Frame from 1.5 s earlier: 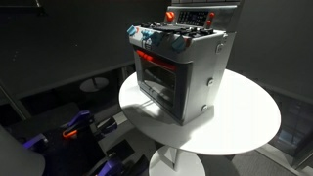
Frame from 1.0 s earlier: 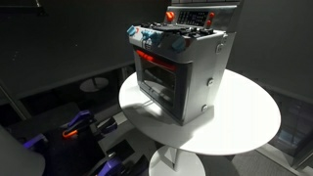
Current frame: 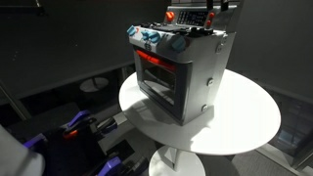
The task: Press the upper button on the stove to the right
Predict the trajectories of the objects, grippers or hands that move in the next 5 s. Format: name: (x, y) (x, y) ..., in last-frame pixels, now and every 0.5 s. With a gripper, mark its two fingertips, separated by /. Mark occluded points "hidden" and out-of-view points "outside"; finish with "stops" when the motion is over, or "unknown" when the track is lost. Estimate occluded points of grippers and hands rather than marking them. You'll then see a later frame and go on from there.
robot gripper: (210, 10)/(224, 11) (211, 12)/(225, 13) (211, 13)/(225, 14) (211, 13)/(225, 14) (211, 14)/(225, 15) (210, 14)/(224, 15) (210, 15)/(223, 16) (210, 15)/(224, 16) (210, 15)/(224, 16) (207, 14)/(221, 14) (194, 11)/(211, 9)

